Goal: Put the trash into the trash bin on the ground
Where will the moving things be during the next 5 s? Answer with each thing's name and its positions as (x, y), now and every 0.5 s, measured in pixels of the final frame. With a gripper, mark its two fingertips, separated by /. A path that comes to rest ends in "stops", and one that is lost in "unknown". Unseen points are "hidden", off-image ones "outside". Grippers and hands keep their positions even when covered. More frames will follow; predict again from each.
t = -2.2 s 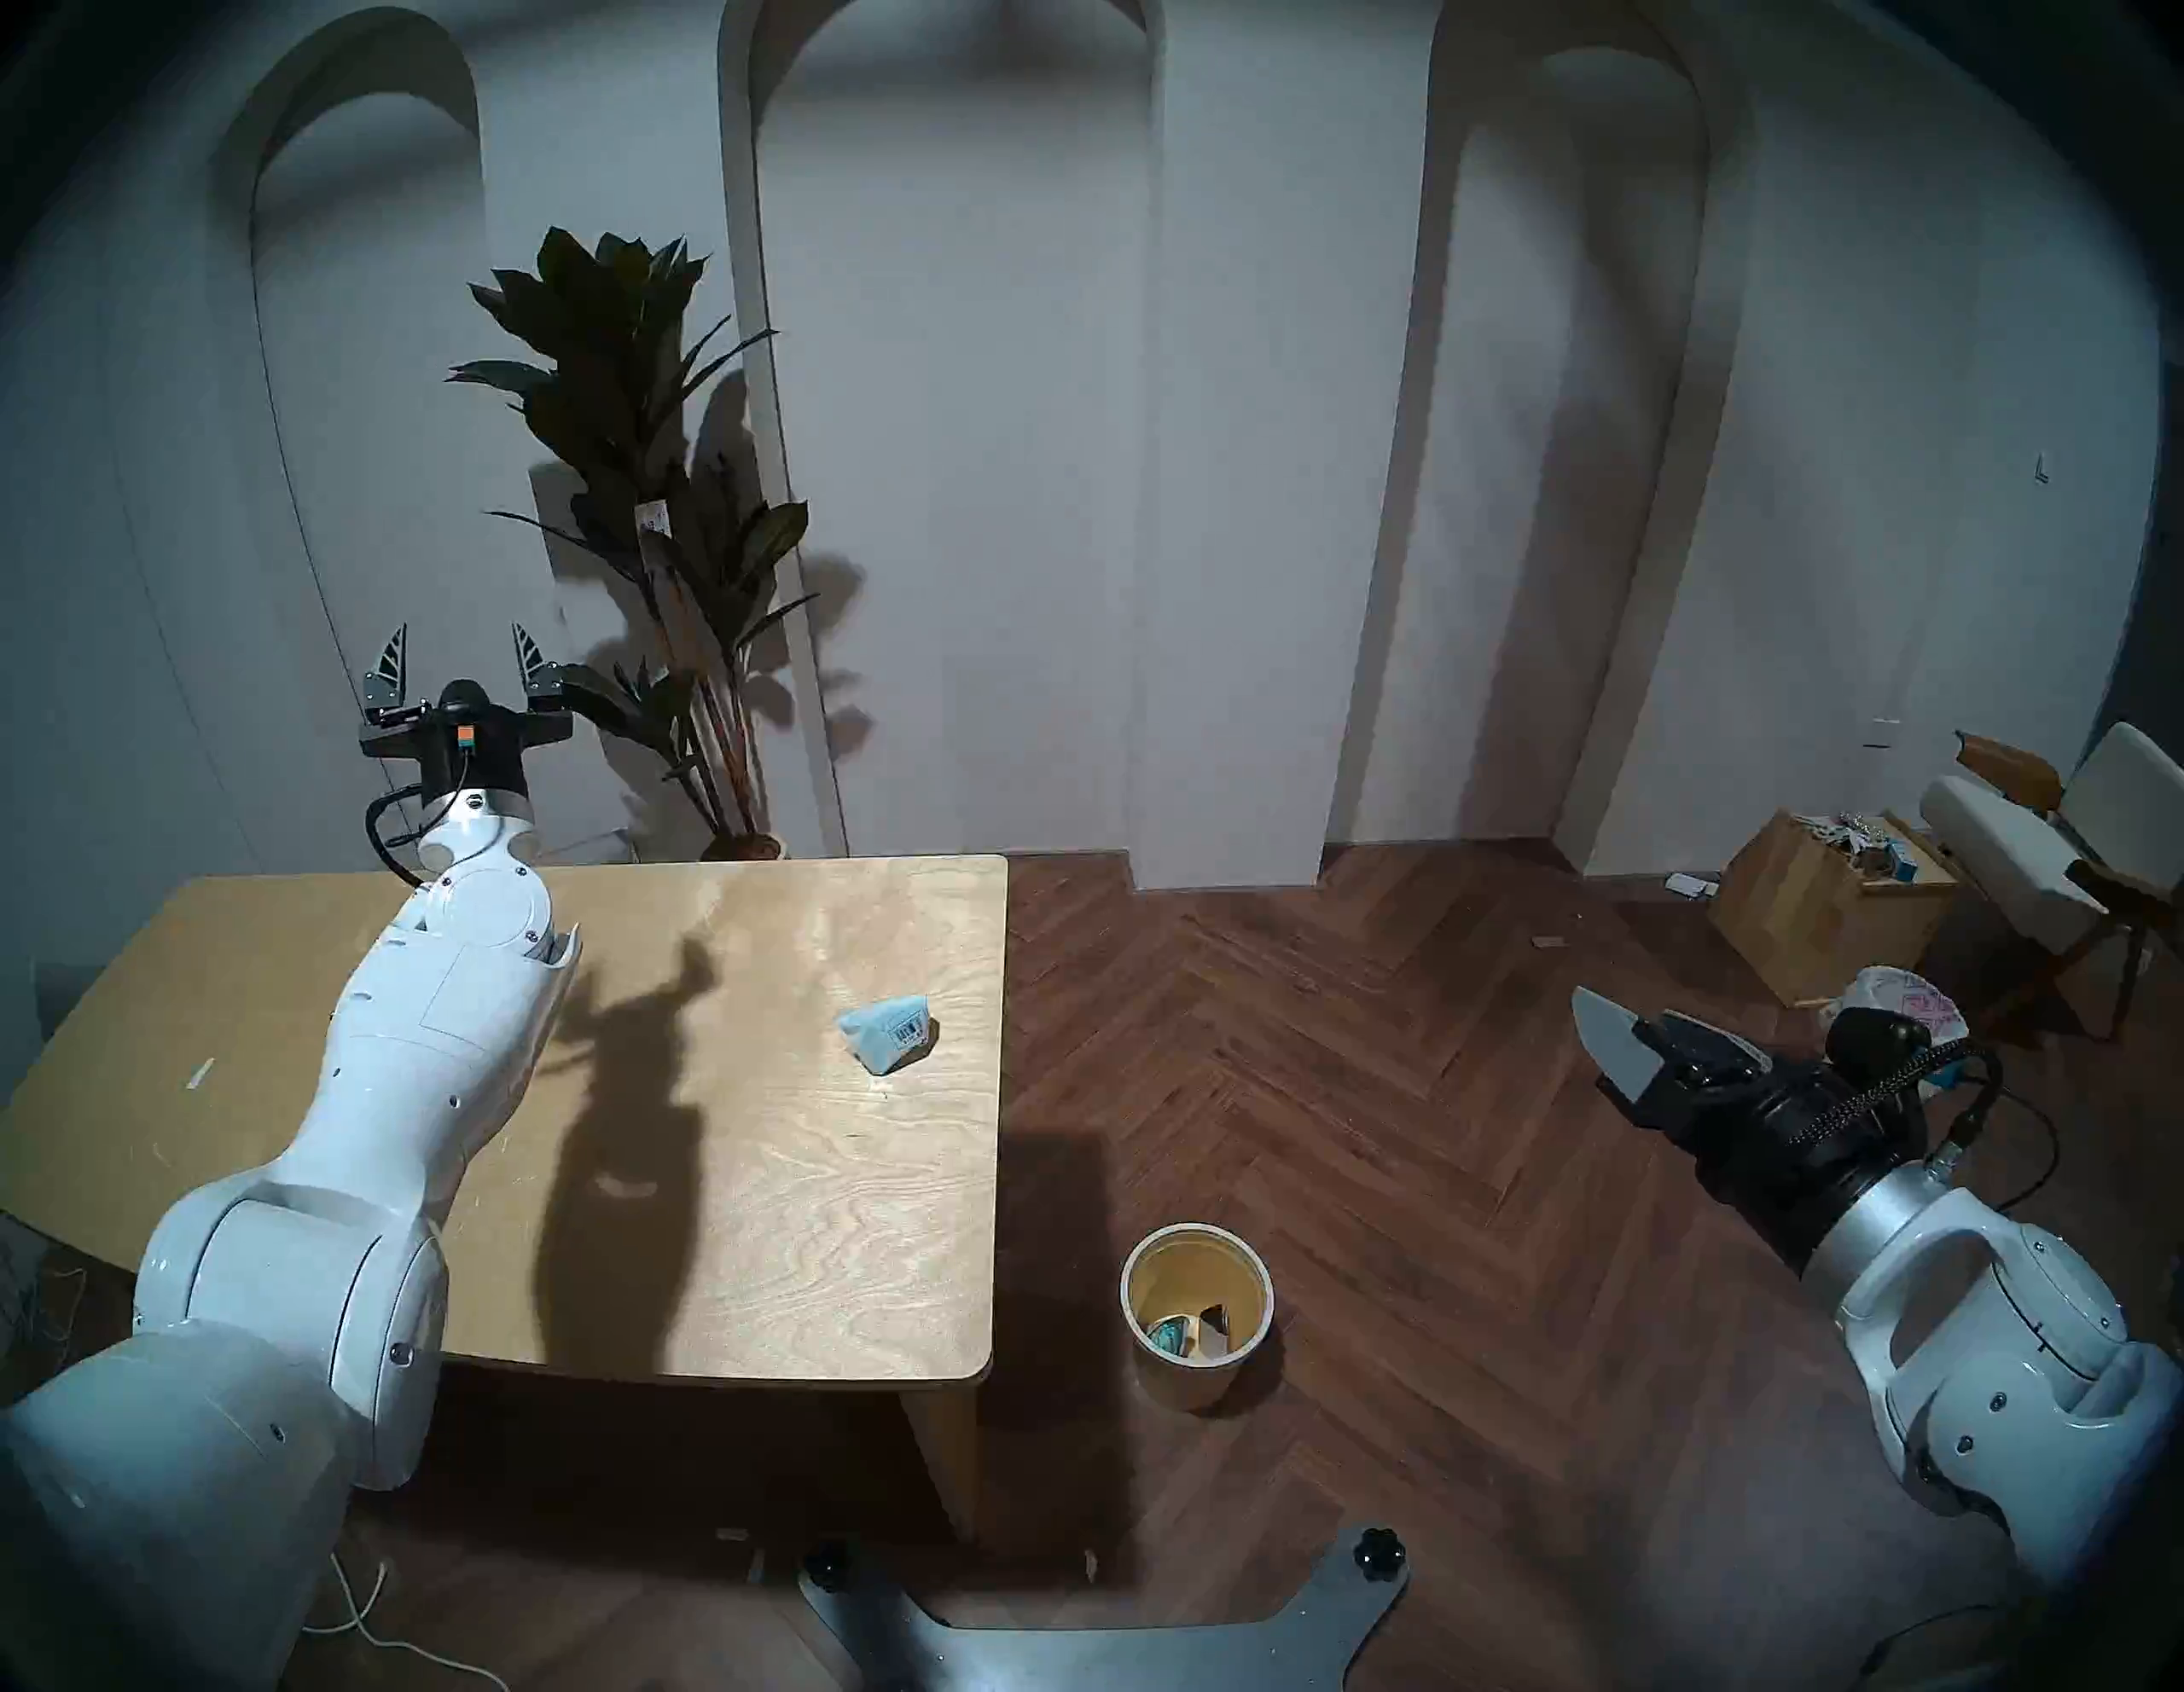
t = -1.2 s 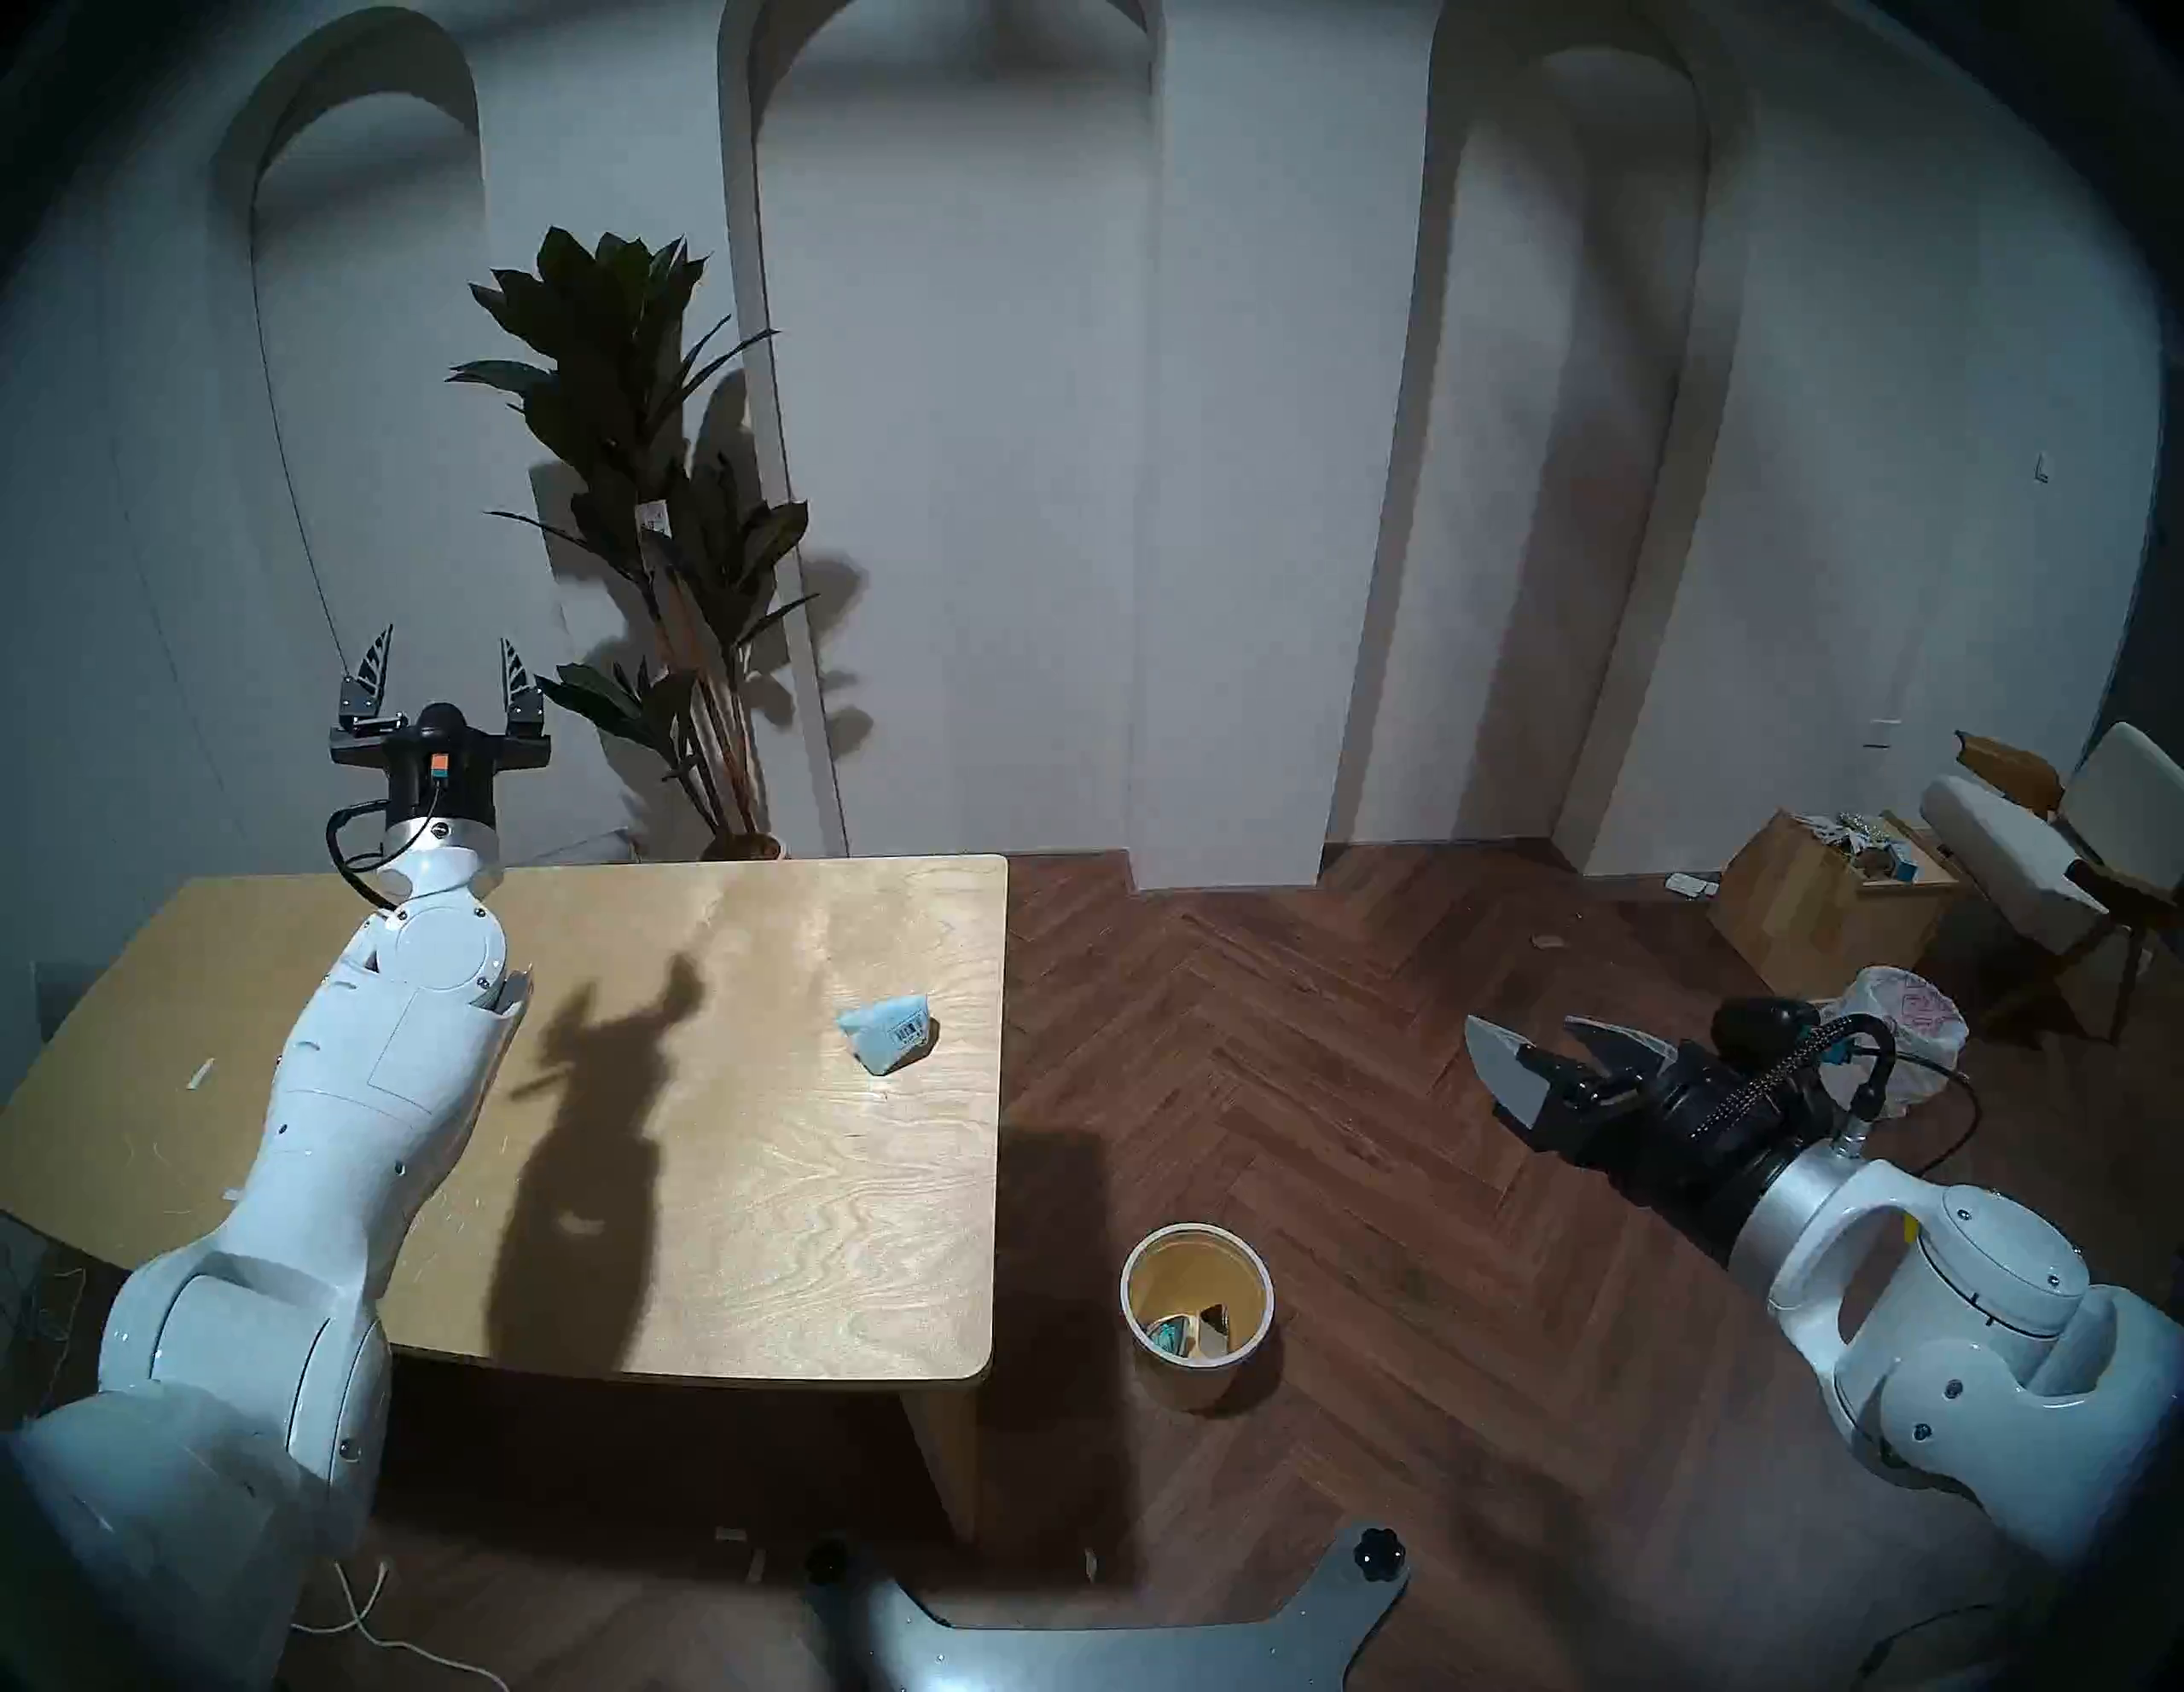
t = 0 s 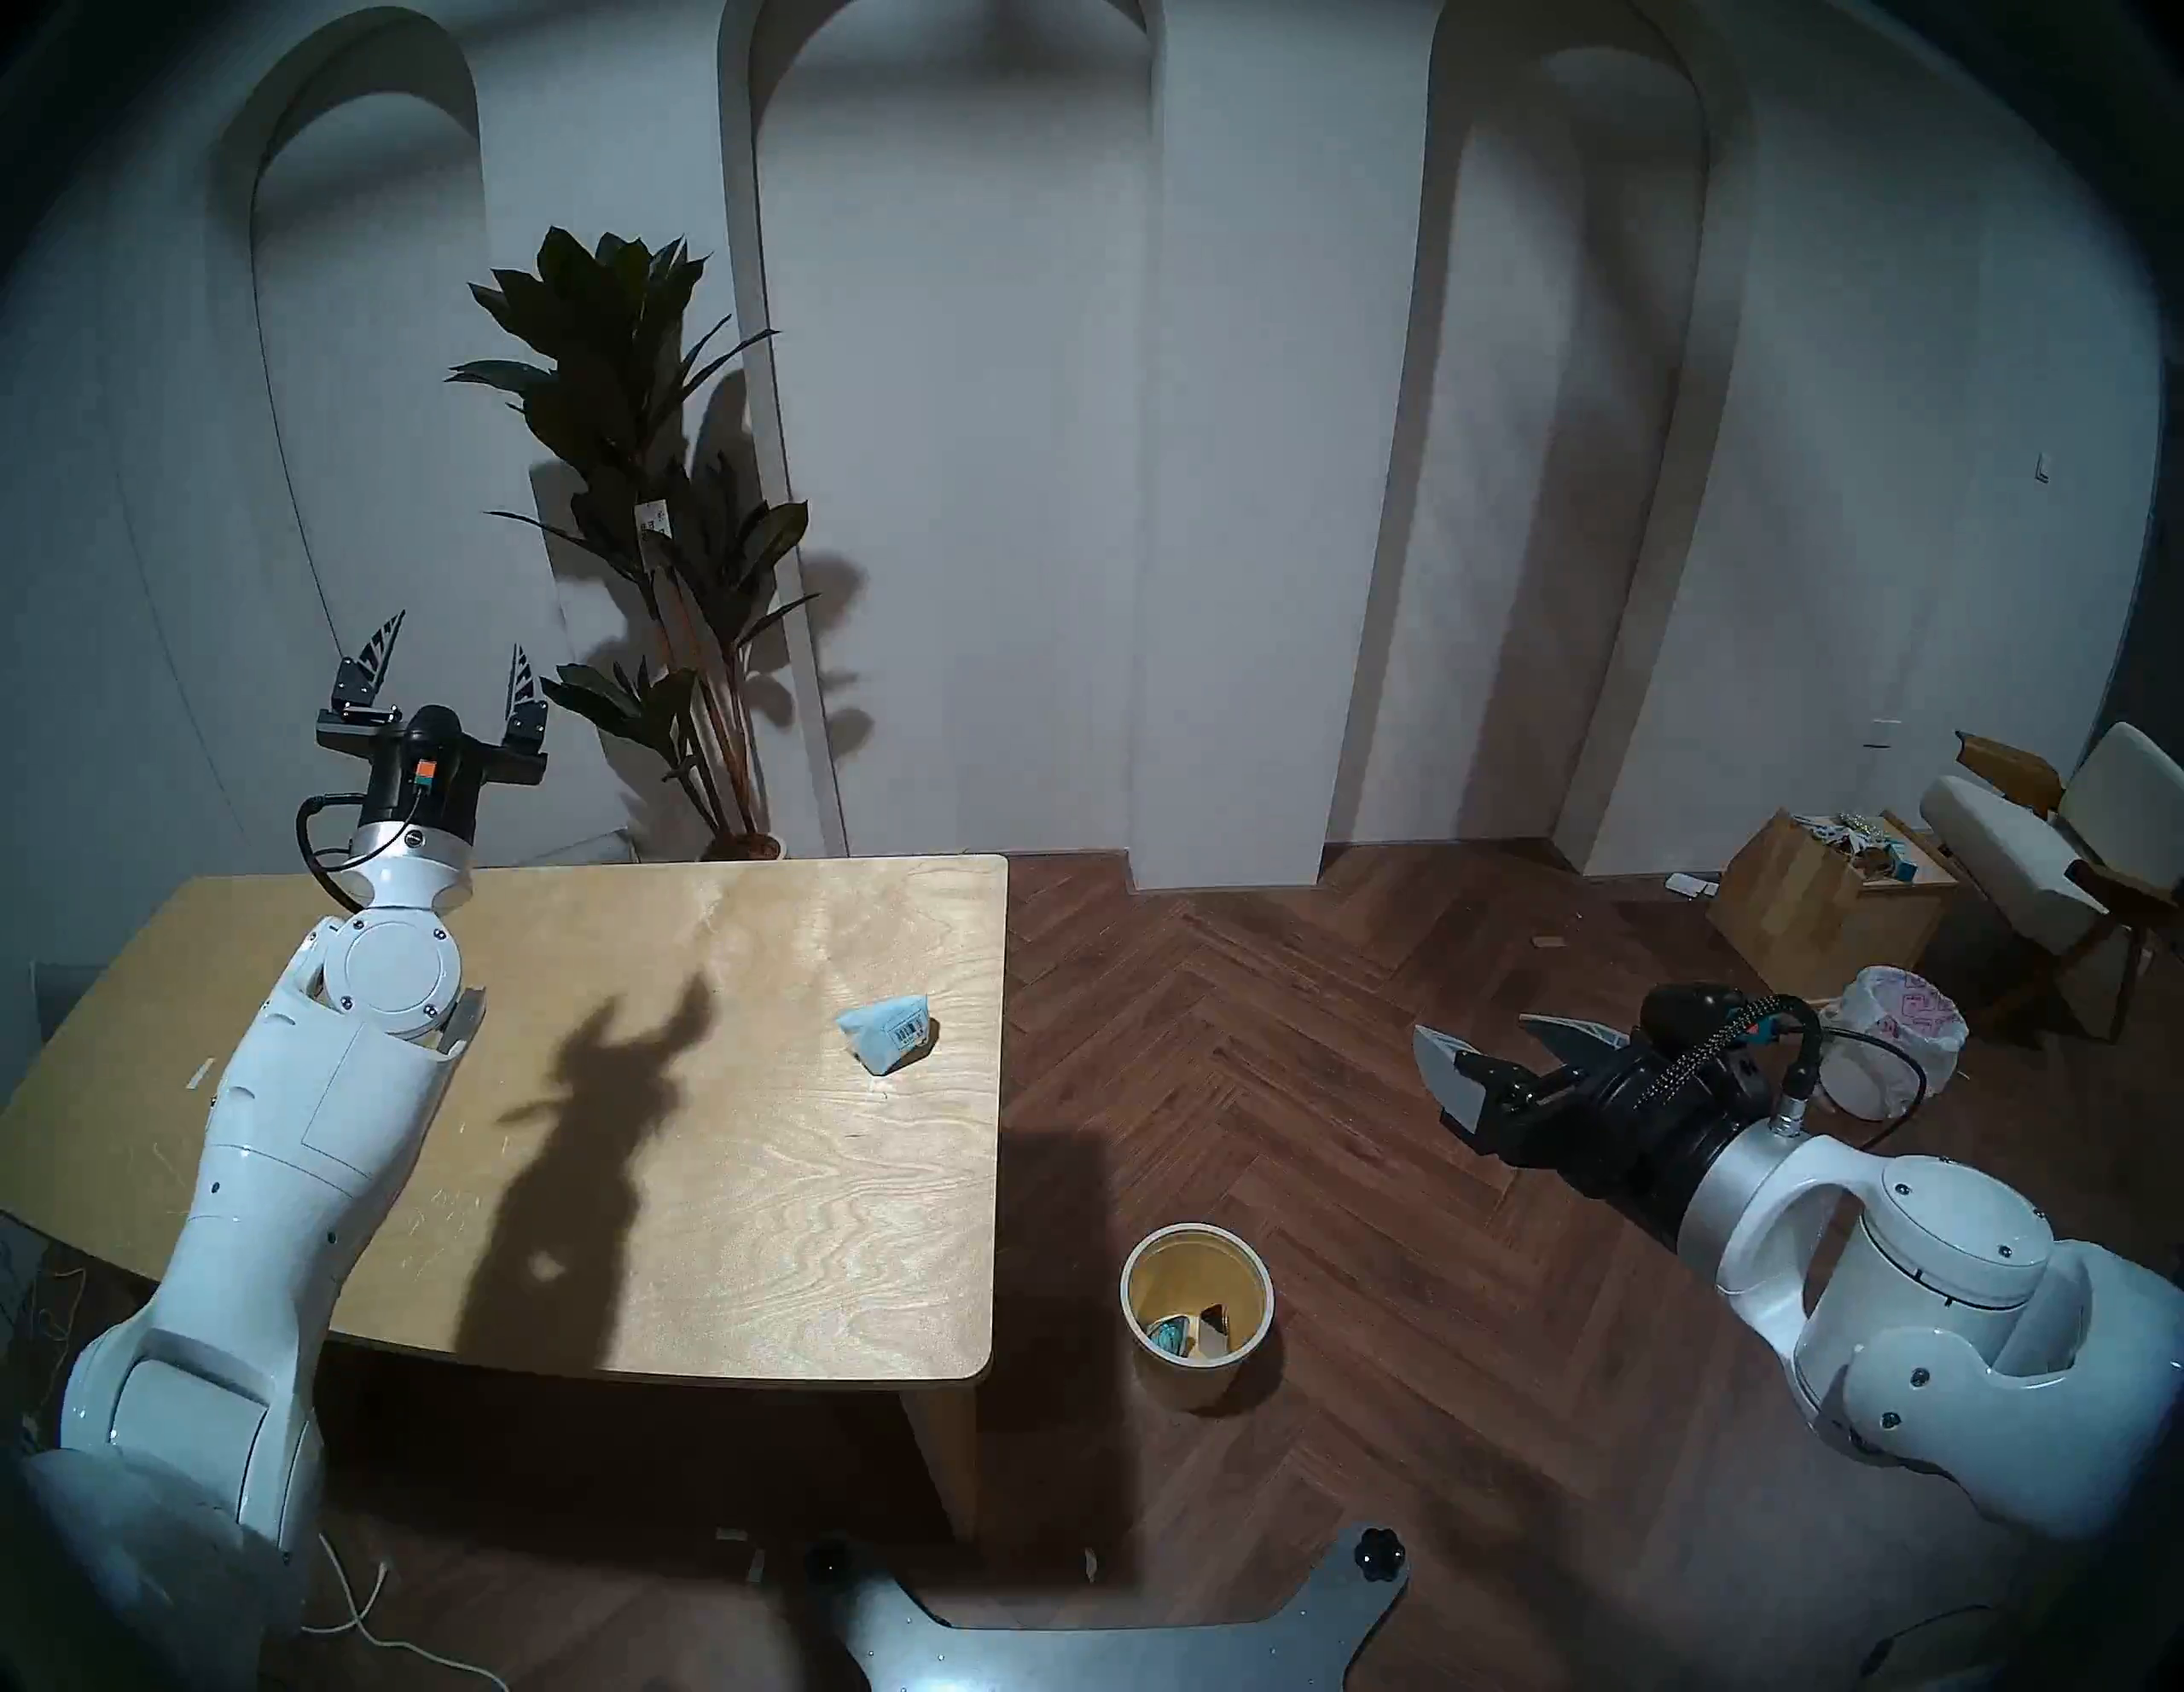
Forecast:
robot's left gripper: (380, 617)/(493, 645) (387, 625)/(500, 656) (393, 633)/(506, 668) (396, 637)/(510, 674) (400, 642)/(514, 681) (402, 647)/(516, 687) (401, 653)/(515, 694) (397, 660)/(512, 701) (393, 669)/(508, 710) (381, 680)/(498, 719) (339, 716)/(457, 749)
robot's right gripper: (1502, 1019)/(1404, 1031) (1483, 1033)/(1384, 1048) (1468, 1039)/(1368, 1057) (1459, 1046)/(1359, 1066) (1449, 1050)/(1348, 1068) (1432, 1050)/(1332, 1066) (1409, 1050)/(1310, 1064) (1382, 1055)/(1283, 1065) (1338, 1062)/(1240, 1069) (1292, 1056)/(1195, 1059) (1243, 1032)/(1145, 1035)

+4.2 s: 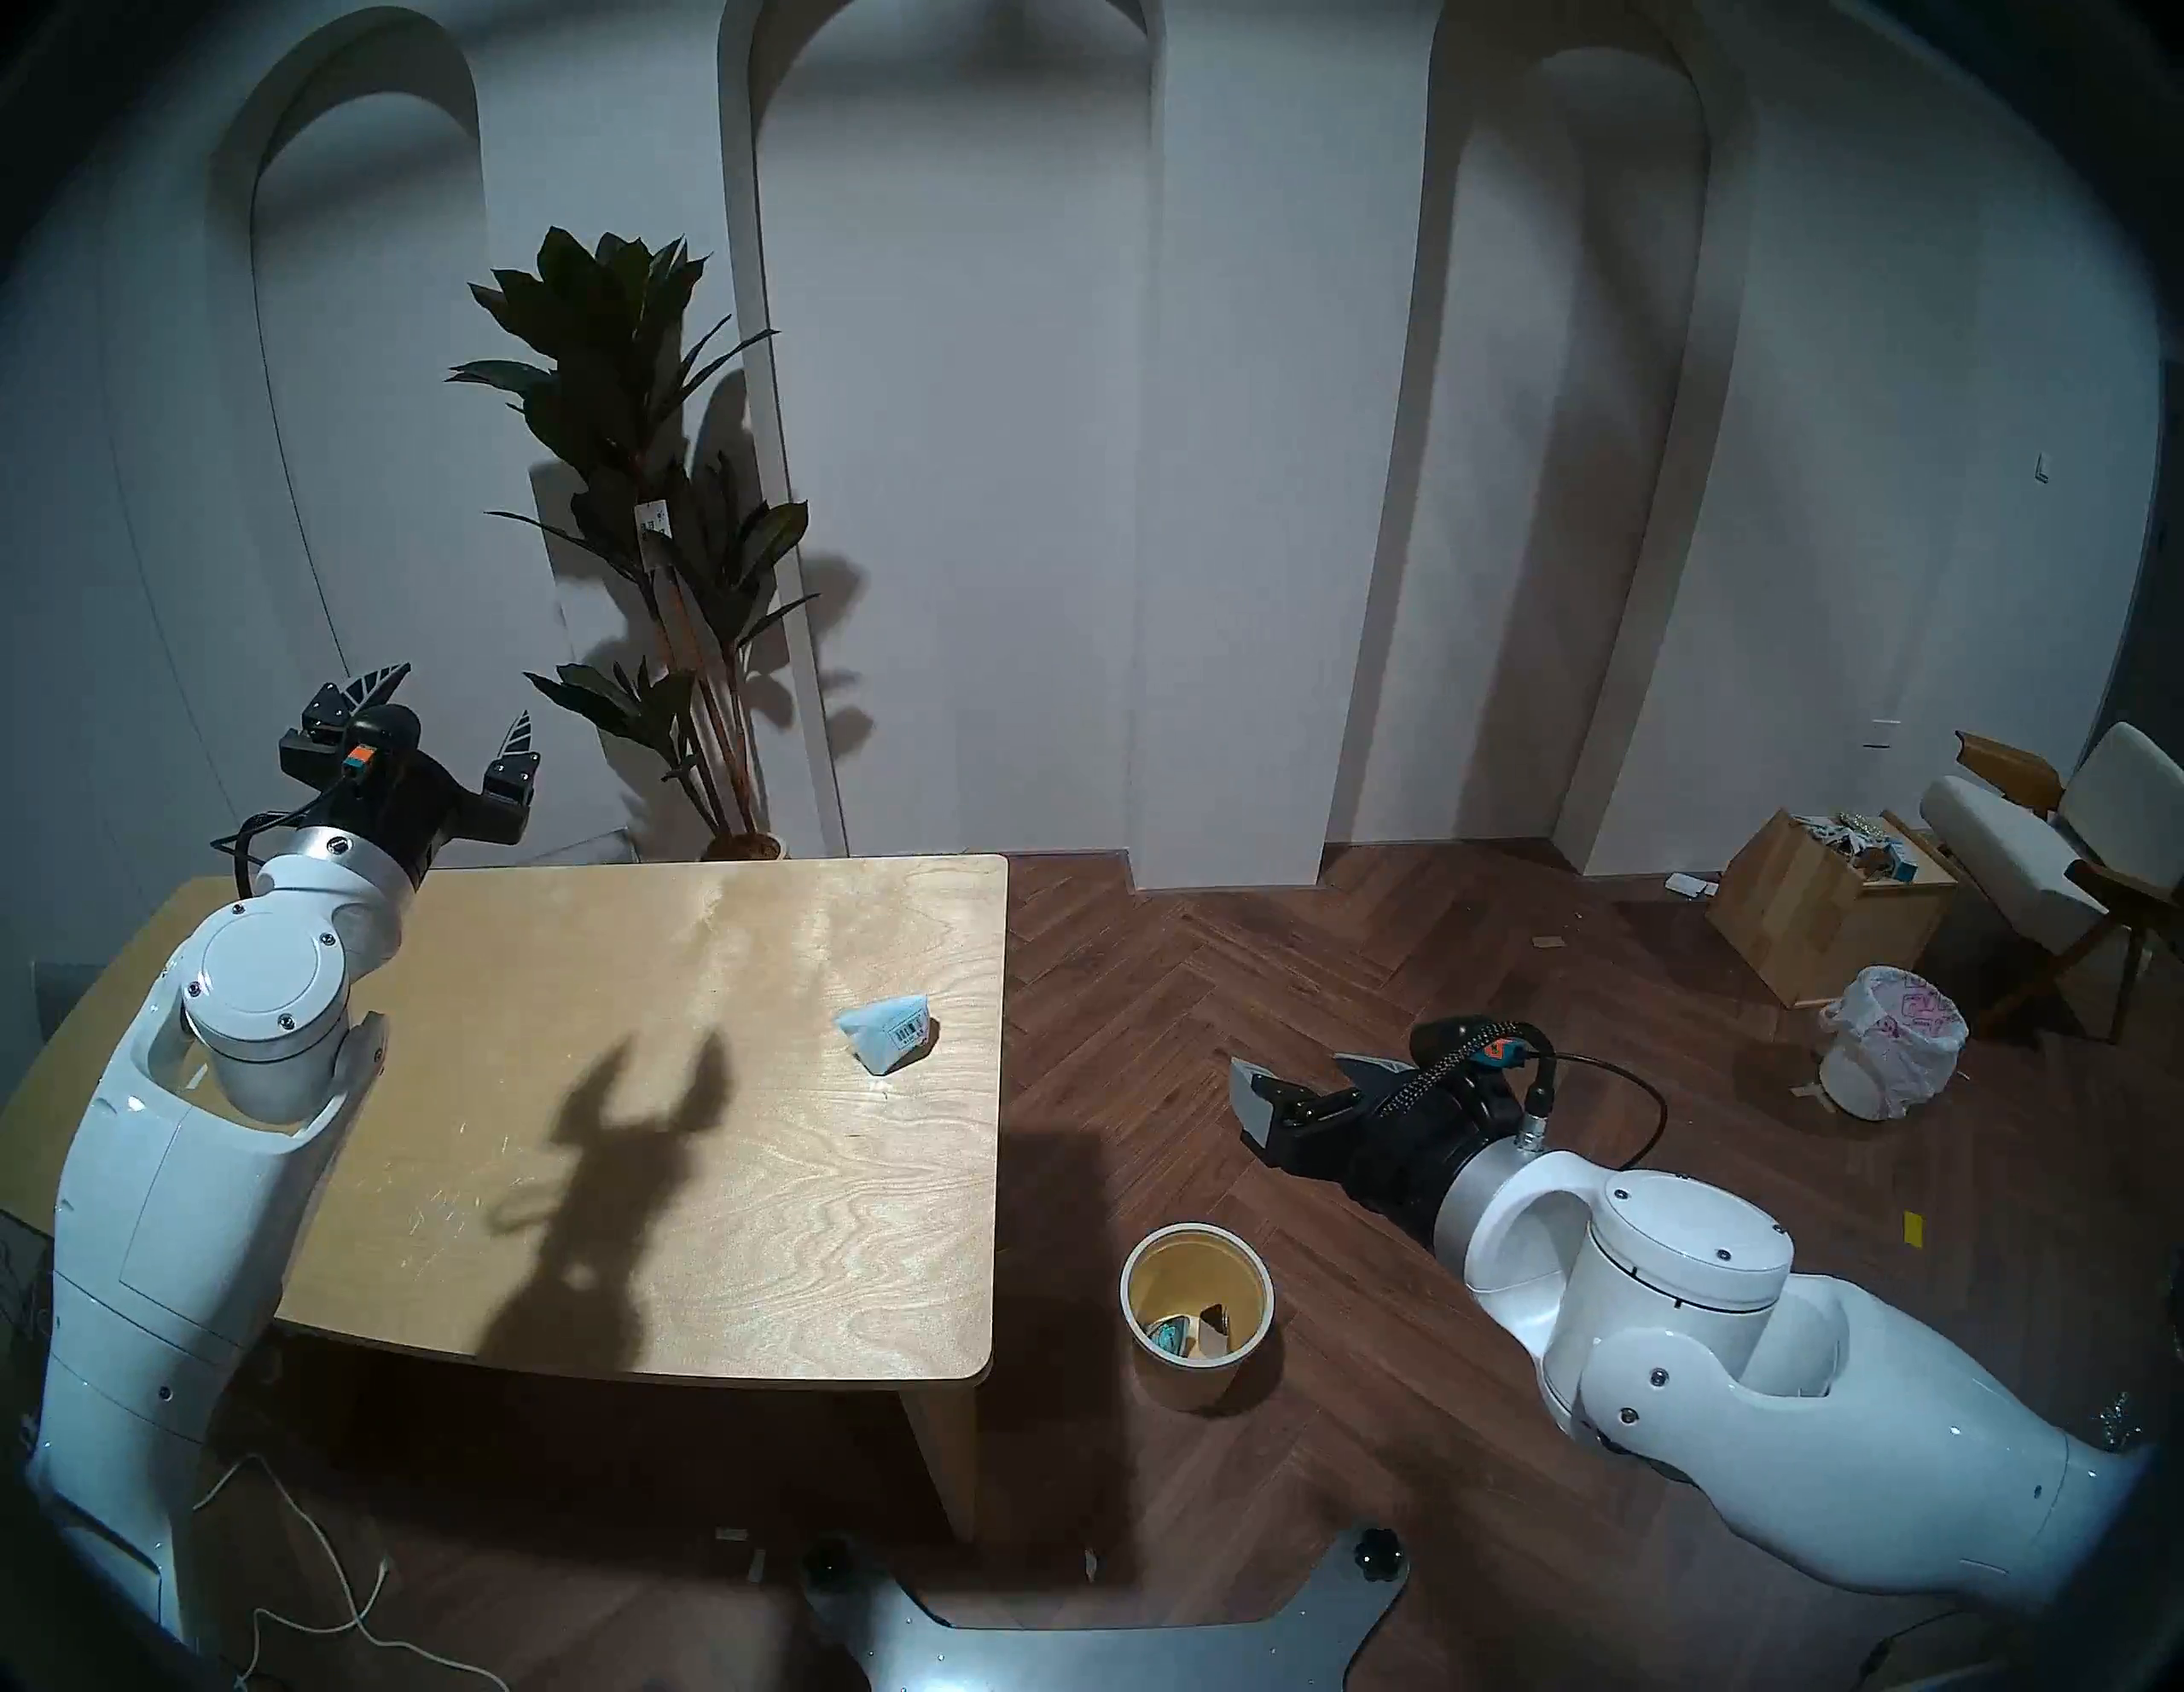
robot's left gripper: (389, 673)/(505, 713) (369, 695)/(486, 732) (320, 727)/(437, 758) (292, 772)/(408, 799) stops
robot's right gripper: (1320, 1061)/(1223, 1066) (1271, 1049)/(1174, 1052) (1229, 1020)/(1131, 1025) (1183, 987)/(1084, 995) (1107, 971)/(1005, 978) (1043, 998)/(938, 998) (994, 992)/(890, 989) (962, 1000)/(860, 996) (937, 1021)/(837, 1018) stops

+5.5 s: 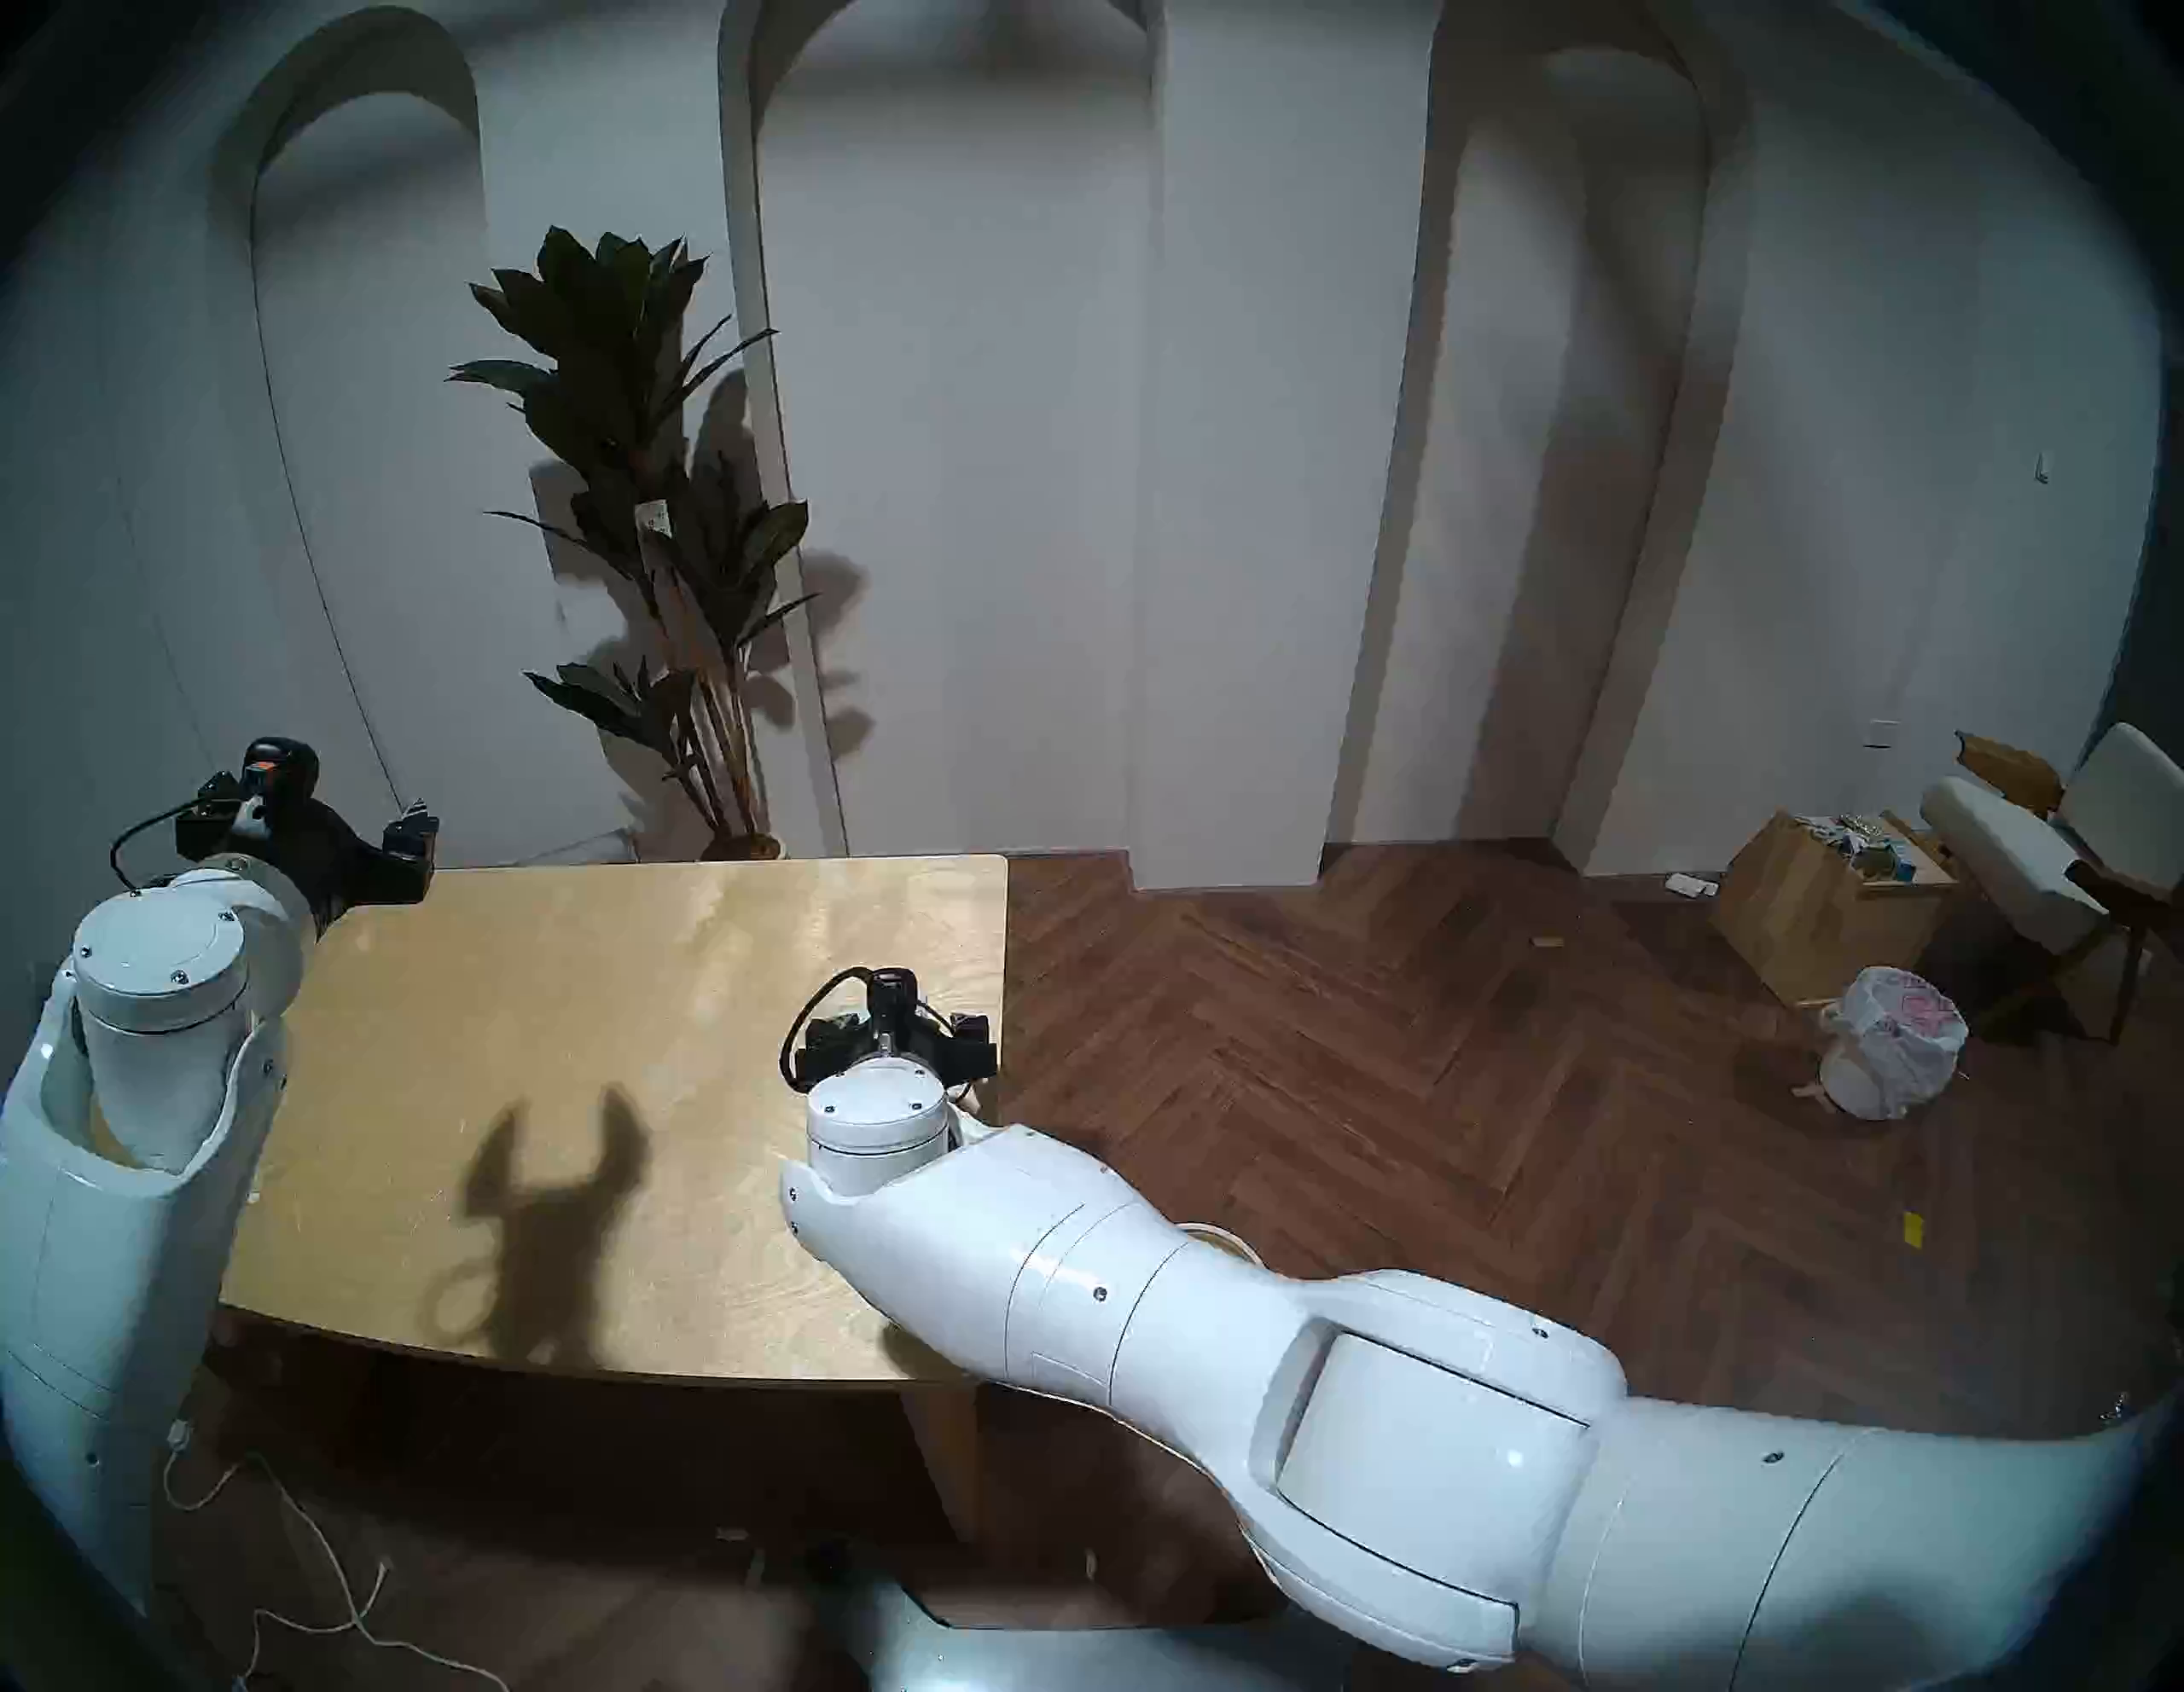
crumpled light blue packet: hidden hidden hidden (887, 1034) (887, 1034) (891, 1030) (931, 1006) (1057, 967) (1205, 981) (1255, 1004) (1236, 1009)
robot's right gripper: (933, 1023)/(840, 1025) (914, 1004)/(821, 1005) (923, 989)/(831, 988) (938, 1013)/(850, 1012) (911, 1014)/(853, 1014) (885, 1019)/(870, 1019) (891, 999)/(885, 998) (1053, 937)/(1047, 935) (1217, 966)/(1211, 965) (1258, 985)/(1253, 984) (1227, 984)/(1223, 983)

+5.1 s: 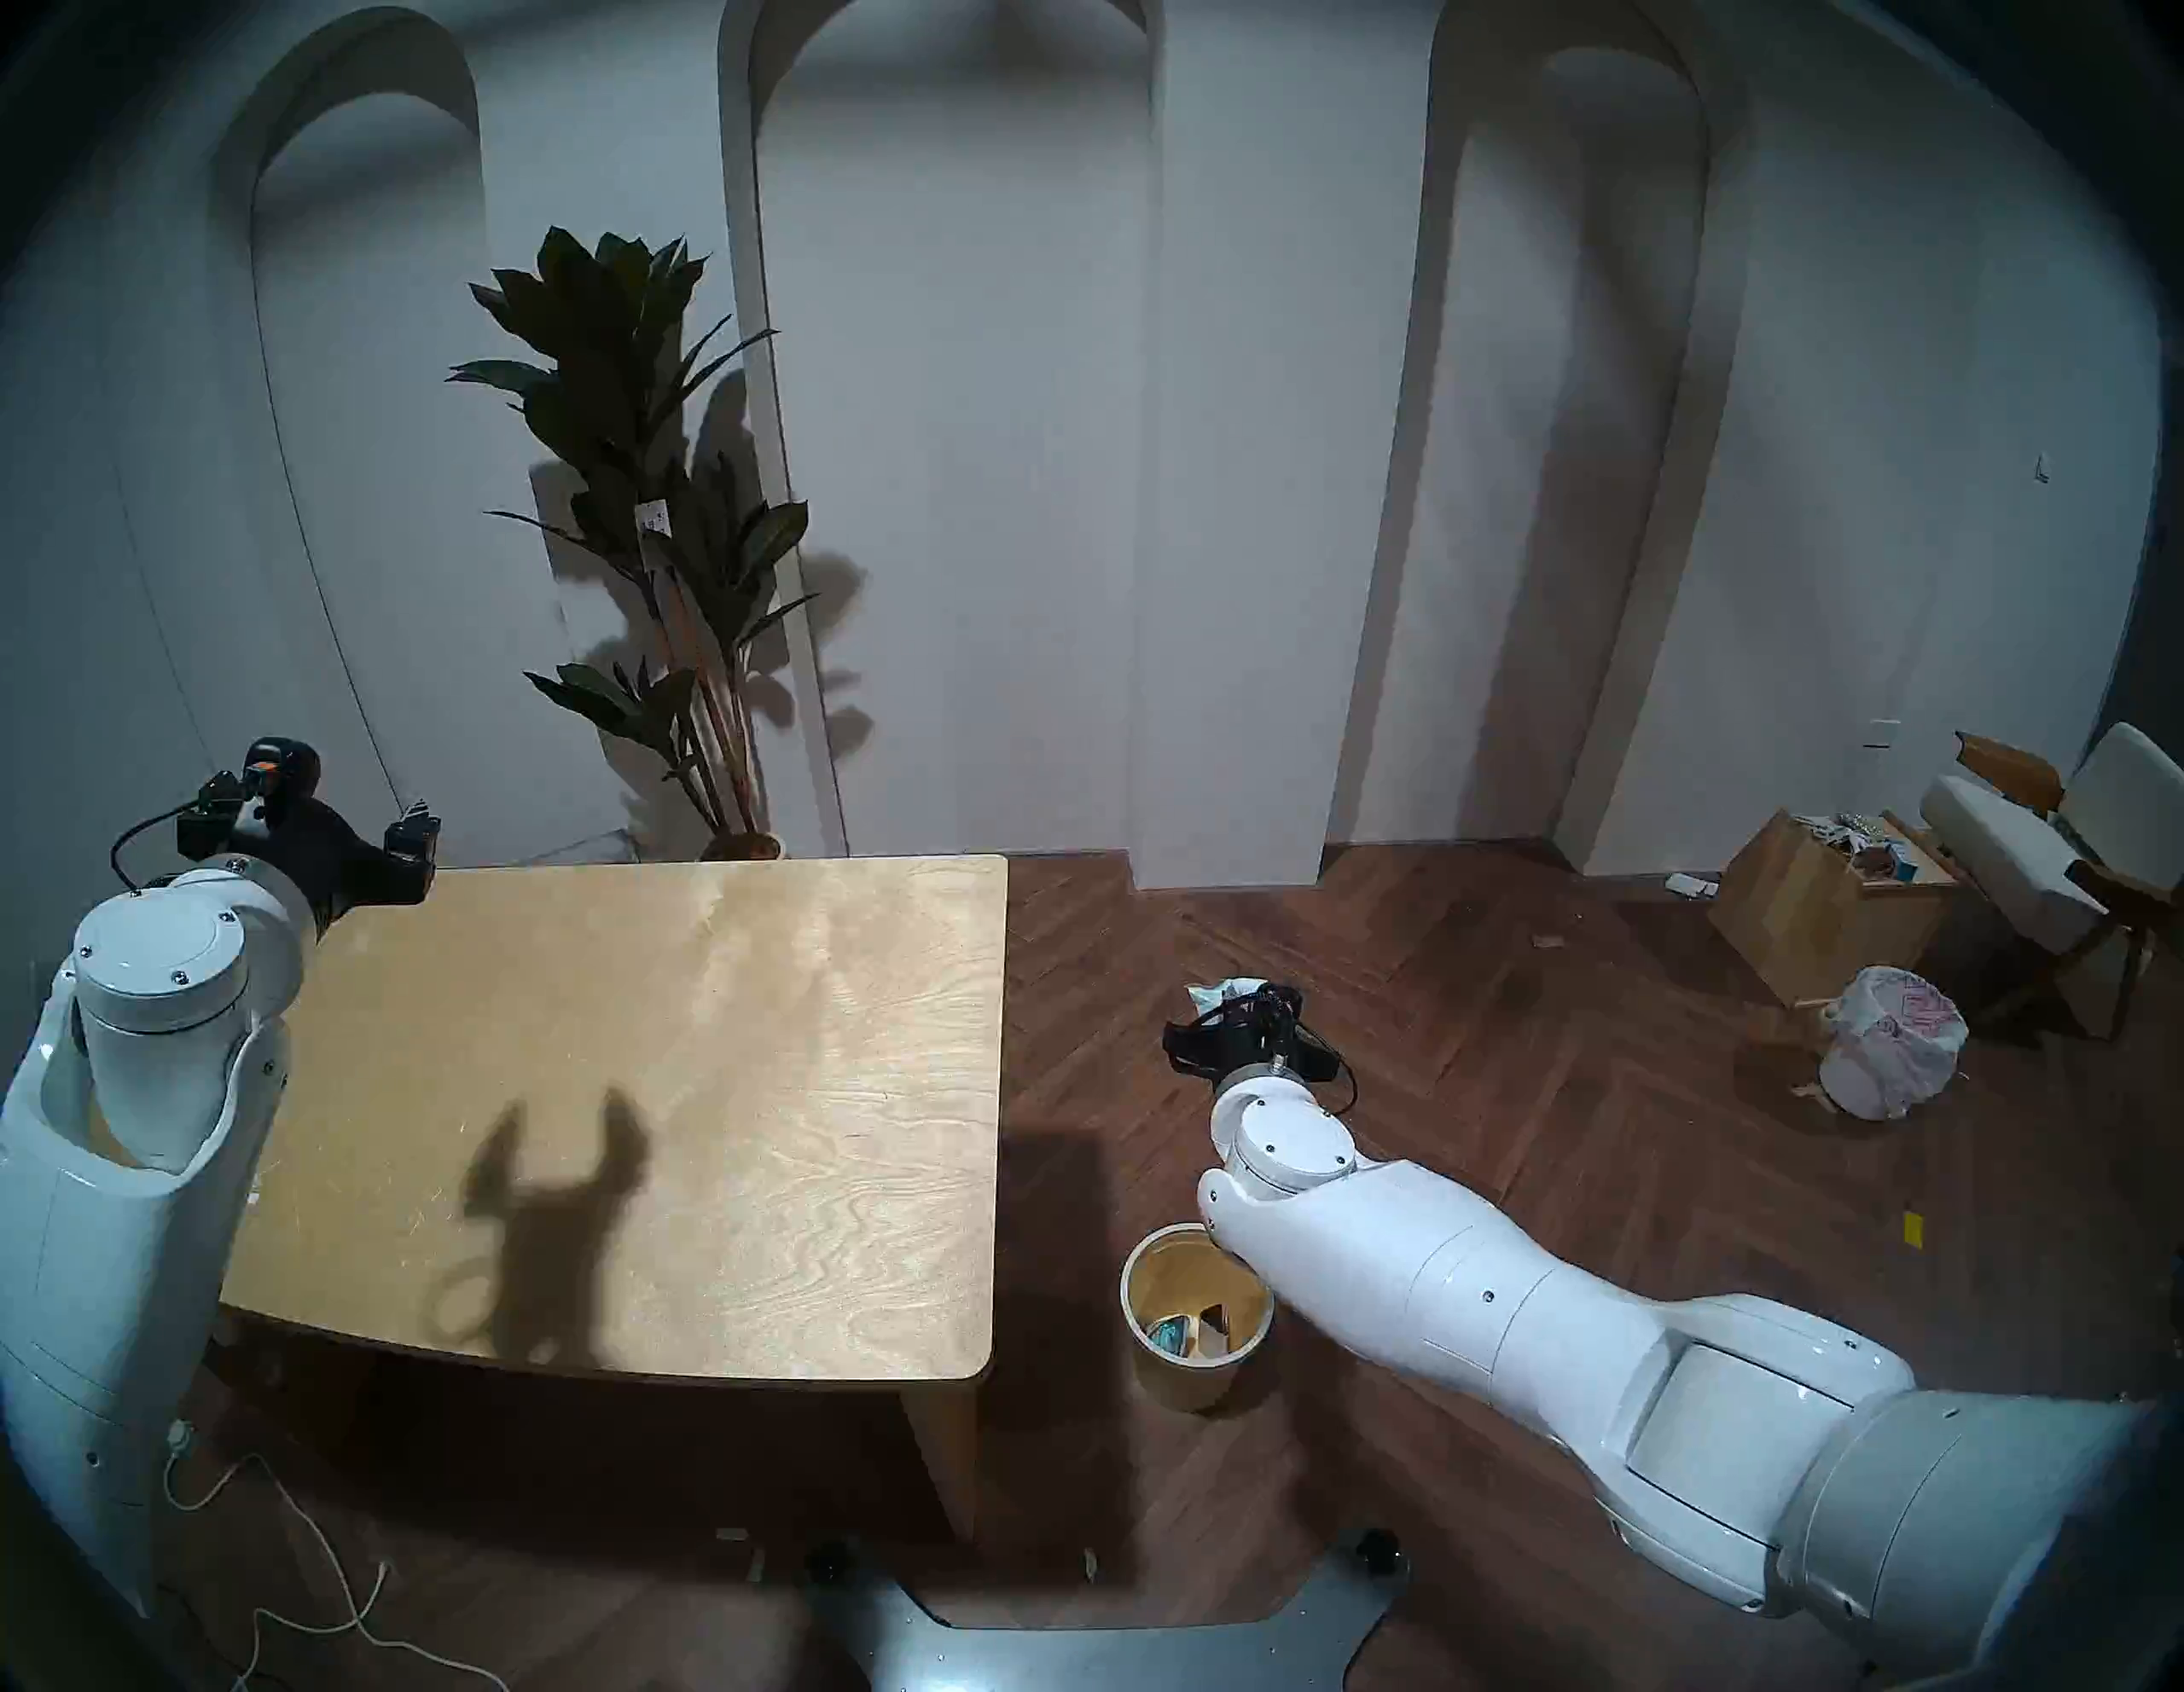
robot's right gripper: (1226, 992)/(1221, 991) (1238, 1030)/(1234, 1029) (1257, 1034)/(1253, 1033) (1245, 1015)/(1241, 1014) (1232, 1006)/(1229, 1005) (1227, 1009)/(1223, 1008) (1247, 1021)/(1243, 1021) (1240, 1027)/(1236, 1026) (1228, 1023)/(1224, 1022) (1235, 1022)/(1217, 1020) (1257, 1034)/(1189, 1024)

